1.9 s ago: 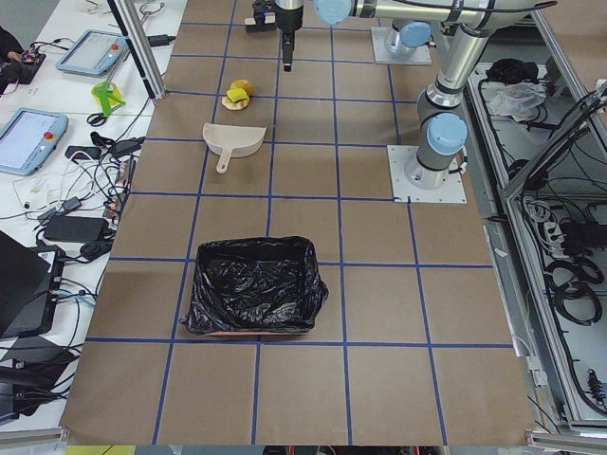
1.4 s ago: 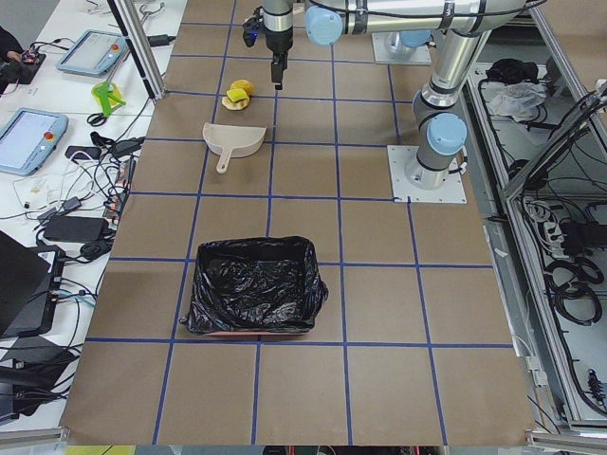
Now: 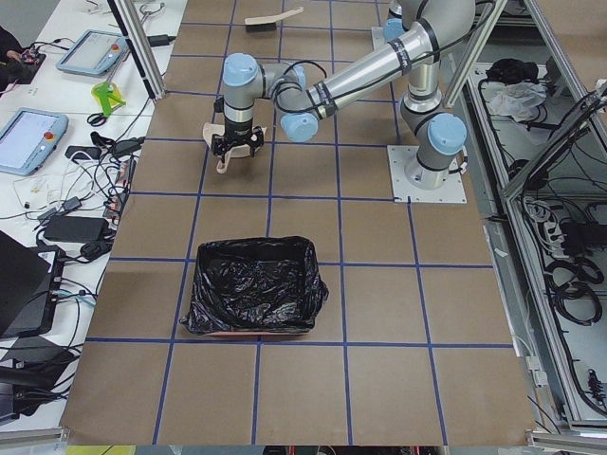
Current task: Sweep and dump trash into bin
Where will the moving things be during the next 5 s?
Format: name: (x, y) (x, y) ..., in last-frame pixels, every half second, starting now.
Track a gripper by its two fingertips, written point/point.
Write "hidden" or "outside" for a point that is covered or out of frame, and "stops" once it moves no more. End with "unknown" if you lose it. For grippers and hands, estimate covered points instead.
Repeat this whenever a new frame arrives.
hand brush with black bristles: (267, 21) (267, 21) (267, 21) (267, 21) (268, 21) (268, 20) (266, 15) (264, 31) (262, 49) (260, 66) (258, 76)
robot's left gripper: (224, 162)/(250, 156) (216, 159)/(243, 158) (211, 162)/(237, 162) (214, 165)/(237, 165) (221, 166)/(232, 166) stops
robot's right gripper: outside (288, 12)/(283, 2) (289, 19)/(285, 9) (292, 23)/(289, 15) (292, 24)/(289, 17) (292, 21)/(291, 19) (288, 17)/(287, 14) (280, 32)/(280, 29) (285, 57)/(285, 53) (286, 71)/(288, 67) (280, 79)/(281, 76)

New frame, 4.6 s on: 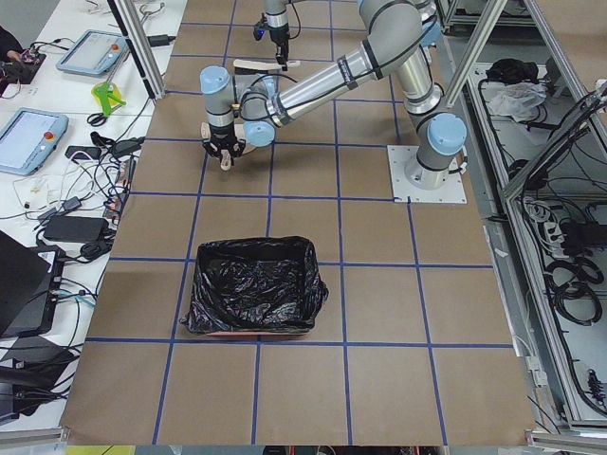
beige dustpan: (230, 140) (230, 140) (230, 140) (230, 140) (230, 140) (230, 140) (230, 139) (230, 140) (222, 146) (213, 159) (221, 188)
hand brush with black bristles: (260, 68) (258, 76) hidden hidden hidden hidden hidden hidden hidden (256, 44) (260, 29)
yellow sponge: hidden hidden hidden hidden hidden hidden (213, 130) (213, 131) (205, 136) (194, 147) (198, 177)
pale curved croissant: hidden hidden hidden hidden (214, 129) (214, 131) (214, 133) (213, 135) (207, 142) (198, 157) (204, 189)
robot's left gripper: (223, 164)/(232, 164) (223, 164)/(232, 164) (223, 164)/(232, 164) (223, 164)/(232, 164) (223, 164)/(232, 164) (223, 164)/(232, 164) (222, 164)/(232, 164) (222, 165)/(231, 165) (221, 165)/(231, 165) (216, 183)/(226, 181) (211, 202)/(222, 199)
robot's right gripper: (286, 72)/(287, 68) (279, 80)/(281, 76) (277, 92)/(278, 89) (272, 108)/(275, 105) (274, 123)/(276, 120) (280, 131)/(283, 128) (279, 129)/(282, 127) (281, 120)/(284, 116) (280, 87)/(282, 83) (282, 47)/(283, 43) (290, 24)/(291, 20)

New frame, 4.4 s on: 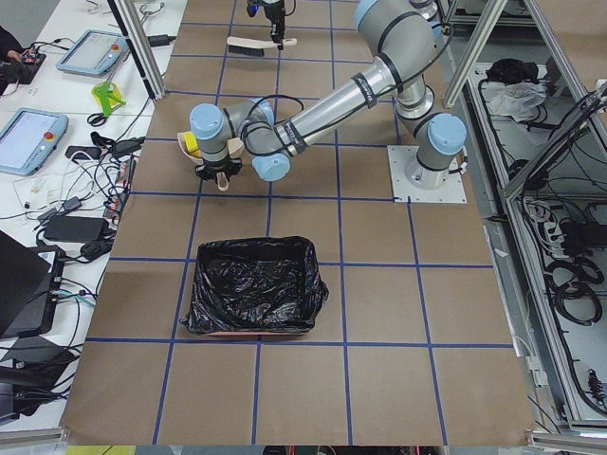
beige dustpan: (211, 154) (220, 183) (228, 212) (245, 253) (269, 306) (270, 307) (268, 298) (265, 286) (262, 274) (252, 244) (235, 190)
hand brush with black bristles: (255, 46) (259, 32) (264, 17) (265, 12) (263, 17) stops
yellow sponge: (193, 142) (198, 172) (202, 202) (215, 241) (235, 290) hidden hidden hidden hidden hidden hidden
pale curved croissant: (197, 152) (203, 183) (208, 215) (221, 256) (241, 305) hidden hidden hidden hidden hidden hidden
robot's left gripper: (218, 181)/(227, 179) (210, 197)/(221, 193) (226, 247)/(238, 244) (250, 309)/(264, 307) (259, 364)/(274, 363) (244, 353)/(260, 355) (214, 329)/(230, 333) (209, 324)/(224, 328) (208, 319)/(223, 323) (214, 281)/(228, 285) (200, 212)/(213, 214)
robot's right gripper: (281, 54)/(282, 50) (290, 27)/(291, 23) (291, 15)/(291, 12) (288, 16)/(288, 13) (286, 20)/(286, 17) (285, 21)/(285, 18) (284, 21)/(284, 18) (284, 21)/(284, 18) (284, 24)/(284, 21) (283, 23)/(283, 19) (280, 16)/(281, 6)

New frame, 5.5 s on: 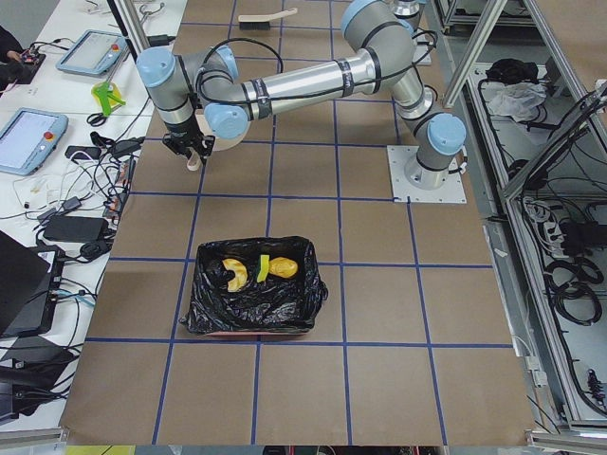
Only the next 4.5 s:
beige dustpan: (217, 136) (220, 132) (226, 131) (229, 132) stops
robot's left gripper: (194, 162)/(204, 162) (197, 157)/(206, 158) (208, 151)/(217, 152) (211, 155)/(220, 156) (212, 157)/(225, 158) (208, 144)/(228, 144) (217, 107)/(238, 101) (244, 79)/(261, 67) (281, 77)/(290, 62) (288, 77)/(293, 60)

